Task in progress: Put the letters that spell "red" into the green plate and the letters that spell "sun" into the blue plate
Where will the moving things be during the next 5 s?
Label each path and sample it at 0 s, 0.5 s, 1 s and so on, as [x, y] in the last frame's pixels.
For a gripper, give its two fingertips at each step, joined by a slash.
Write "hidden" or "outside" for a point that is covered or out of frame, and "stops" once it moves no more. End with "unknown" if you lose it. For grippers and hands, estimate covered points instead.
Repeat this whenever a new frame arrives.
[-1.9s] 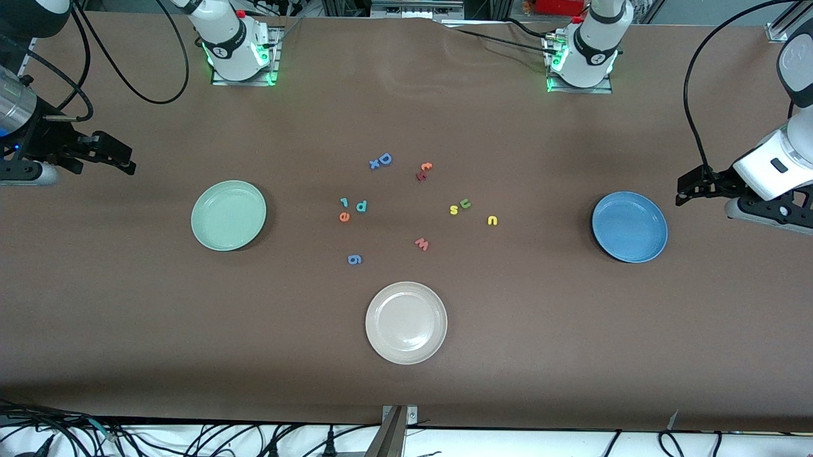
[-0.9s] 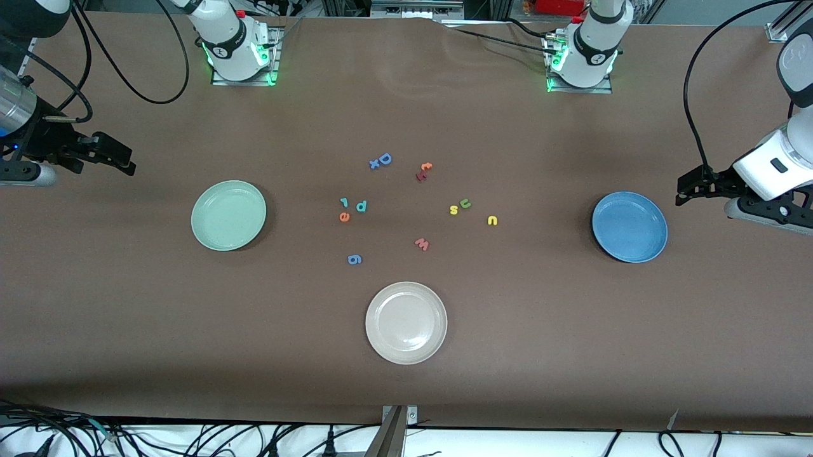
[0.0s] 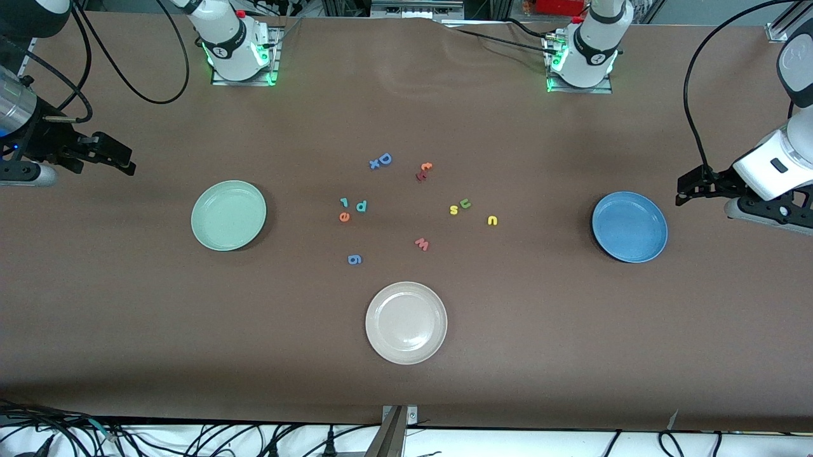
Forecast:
robot's right gripper: [84, 169]/[132, 171] [85, 169]/[132, 171] [85, 169]/[132, 171] [85, 169]/[132, 171] [85, 169]/[133, 171] [85, 169]/[133, 171] [85, 169]/[133, 171] [85, 169]/[133, 171] [89, 169]/[136, 170] [92, 166]/[139, 167] [107, 167]/[154, 168]

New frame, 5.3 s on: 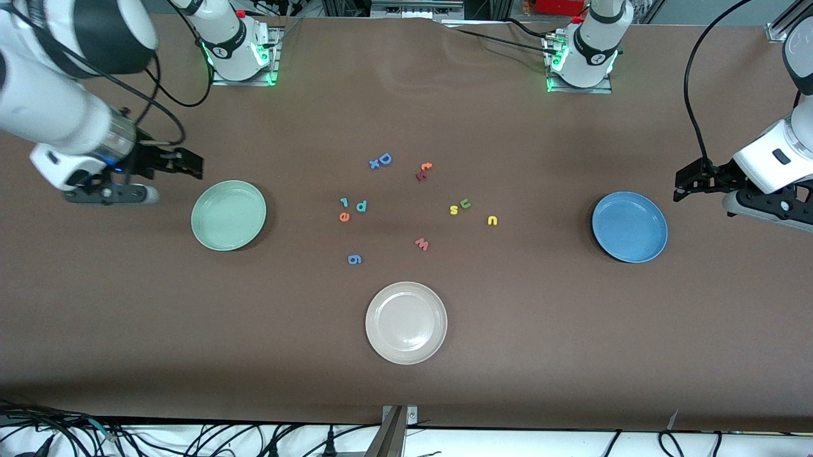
robot's left gripper: [676, 197]/[726, 211] [657, 196]/[706, 212] [629, 201]/[674, 219] [575, 212]/[613, 232] [531, 209]/[566, 221] [496, 213]/[529, 220] [483, 213]/[511, 216] [480, 214]/[508, 213] stops
robot's right gripper: [155, 175]/[200, 175] [254, 181]/[294, 184] [315, 189]/[349, 198] [341, 199]/[361, 207] [350, 206]/[367, 212] [356, 202]/[371, 207] [353, 205]/[367, 210] [356, 206]/[365, 209] [342, 204]/[352, 207] [262, 218]/[273, 218] [227, 216]/[238, 215]

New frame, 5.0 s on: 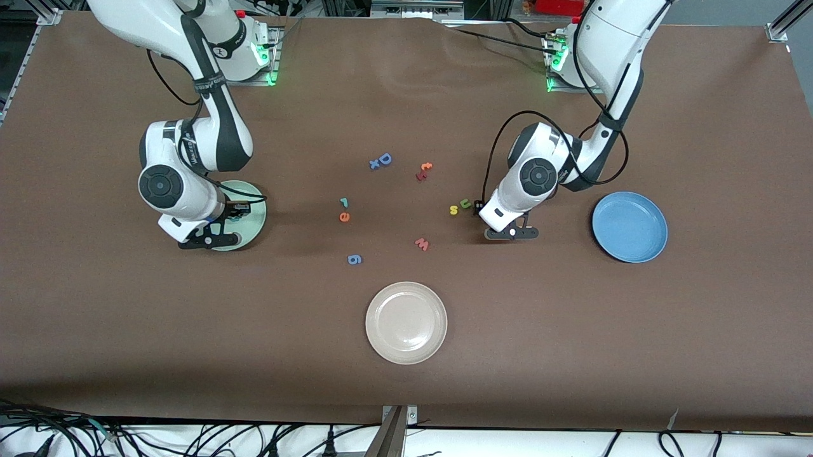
yellow letter n: hidden hidden hidden hidden hidden [603, 255] [626, 242] hidden hidden hidden [622, 237]
robot's left gripper: [480, 213]/[503, 213] [482, 214]/[499, 214] [484, 216]/[496, 216] [489, 220]/[497, 220] [525, 239]/[534, 239] [599, 250]/[608, 253] [628, 237]/[636, 241] [618, 230]/[630, 236] [601, 232]/[632, 249] [547, 227]/[580, 239] [499, 208]/[528, 227]
robot's right gripper: [228, 216]/[238, 215] [228, 215]/[240, 214] [224, 215]/[257, 213] [266, 209]/[301, 208] [303, 228]/[337, 224] [332, 223]/[353, 222] [333, 221]/[349, 220] [334, 220]/[349, 220] [337, 219]/[349, 219] [337, 218]/[347, 218] [294, 217]/[305, 216]

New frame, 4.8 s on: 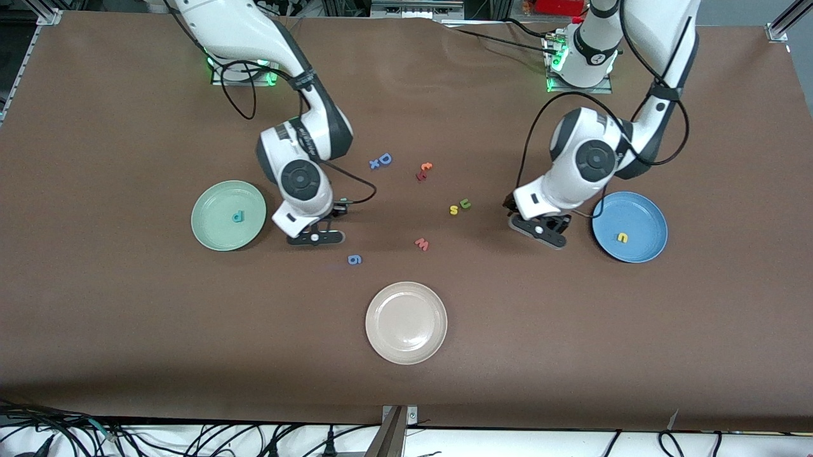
robot's left gripper: [511, 214]/[542, 229] [486, 199]/[511, 223] [465, 195]/[486, 220] [464, 197]/[482, 222] [461, 194]/[478, 218] [460, 195]/[474, 217] [461, 198]/[472, 218] [466, 208]/[471, 217] [511, 231]/[516, 238] [600, 240]/[608, 247] [613, 221]/[621, 226]
robot's right gripper: [317, 217]/[328, 217] [249, 209]/[260, 207] [207, 209]/[217, 206] [201, 212]/[219, 207] [224, 208]/[251, 204] [287, 198]/[310, 196] [320, 203]/[342, 200] [324, 202]/[345, 200] [330, 201]/[350, 198] [335, 204]/[351, 202] [343, 203]/[349, 202]

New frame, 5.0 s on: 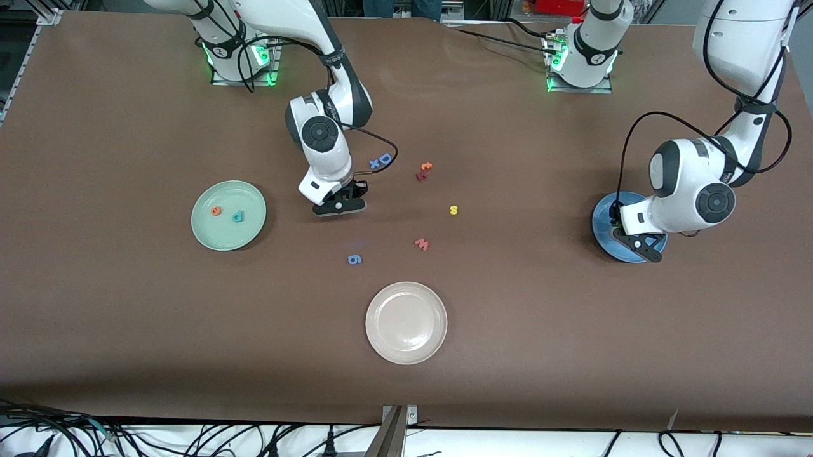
robot's left gripper: [612, 221]/[620, 226] [609, 215]/[628, 227] [555, 207]/[582, 228] [495, 191]/[526, 203] [448, 190]/[481, 193] [444, 204]/[474, 206] [439, 202]/[464, 203] [446, 207]/[468, 208] [447, 206]/[466, 207] [455, 210]/[463, 210] [500, 234]/[508, 235]
robot's right gripper: [343, 203]/[349, 202] [327, 207]/[333, 207] [250, 205]/[257, 203] [223, 195]/[230, 194] [212, 202]/[241, 195] [206, 210]/[242, 201] [187, 197]/[228, 187] [172, 184]/[218, 174] [122, 166]/[169, 154] [67, 152]/[119, 144] [71, 148]/[122, 143]

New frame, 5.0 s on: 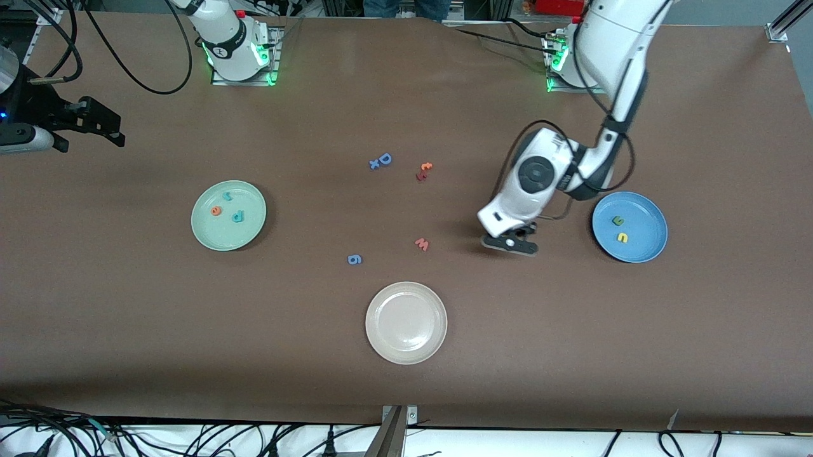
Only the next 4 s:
robot's left gripper: [498, 233]/[506, 235] [589, 249]/[597, 253] [623, 232]/[630, 237] [619, 226]/[638, 242] [658, 229]/[696, 255] [695, 245]/[748, 273] [681, 232]/[730, 238] [668, 211]/[711, 208] [666, 209]/[710, 205]

